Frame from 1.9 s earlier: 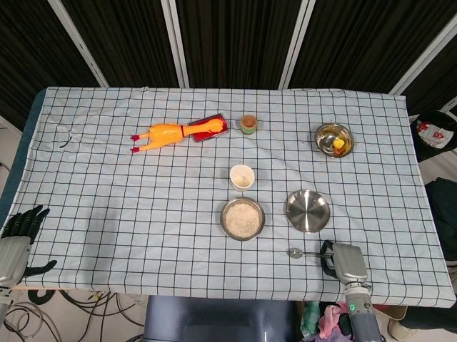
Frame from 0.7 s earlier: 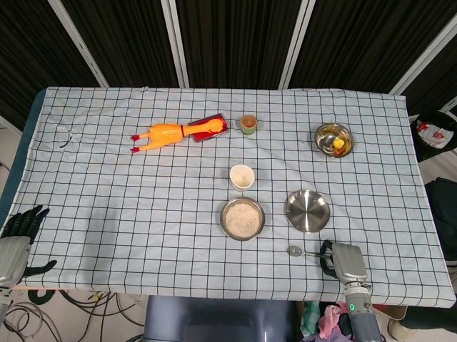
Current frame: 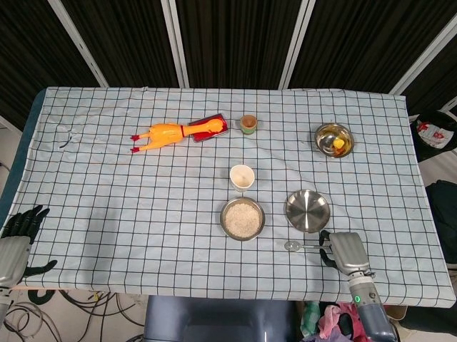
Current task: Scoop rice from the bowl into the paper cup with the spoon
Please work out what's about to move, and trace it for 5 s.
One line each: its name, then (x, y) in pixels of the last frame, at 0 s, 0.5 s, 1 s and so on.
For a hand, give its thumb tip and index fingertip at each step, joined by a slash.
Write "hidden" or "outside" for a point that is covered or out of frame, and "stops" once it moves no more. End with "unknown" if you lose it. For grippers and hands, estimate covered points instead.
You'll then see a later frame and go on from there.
metal spoon: (312, 247) (297, 228) (277, 209) (266, 206) (262, 206) (259, 205) (258, 208) (261, 213) (267, 222) stops
right robot hand: (322, 250)/(321, 243) (309, 229)/(308, 222) (289, 209)/(284, 196) (273, 206)/(268, 193) (264, 204)/(258, 195) (260, 204)/(253, 196) (259, 206)/(252, 199) (262, 211)/(255, 204) (270, 219)/(264, 209) (271, 221)/(266, 209) (270, 217)/(265, 207)

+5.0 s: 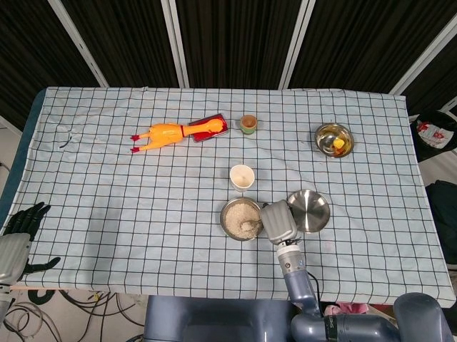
metal spoon: (265, 220) (264, 219) (265, 217) (266, 217) (266, 215) (265, 208) (266, 195) (262, 180) (267, 175) (267, 171) (262, 169)
right robot hand: (270, 217)/(265, 207) (269, 216)/(264, 205) (271, 215)/(267, 203) (272, 214)/(268, 203) (272, 213)/(269, 202) (271, 207)/(270, 195) (272, 195)/(271, 182) (268, 180)/(267, 167) (272, 174)/(272, 161) (271, 170)/(272, 157) (265, 168)/(265, 155)

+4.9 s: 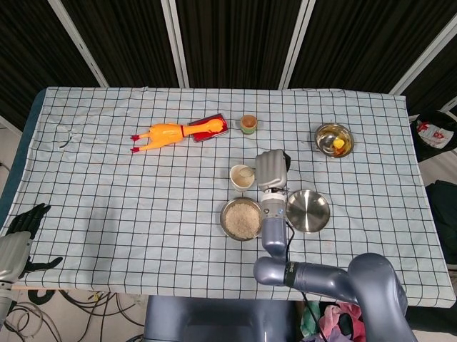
metal spoon: (264, 169) (256, 169) (251, 170) (248, 170) (249, 169) (252, 169) (283, 176) (310, 198) (321, 214) (326, 209) (327, 209)
right robot hand: (266, 168)/(267, 155) (260, 167)/(257, 154) (253, 167)/(246, 157) (249, 167)/(240, 158) (250, 166)/(240, 156) (253, 165)/(244, 155) (288, 174)/(282, 163) (318, 197)/(315, 184) (332, 213)/(331, 199) (333, 211)/(333, 193) (341, 213)/(337, 188)

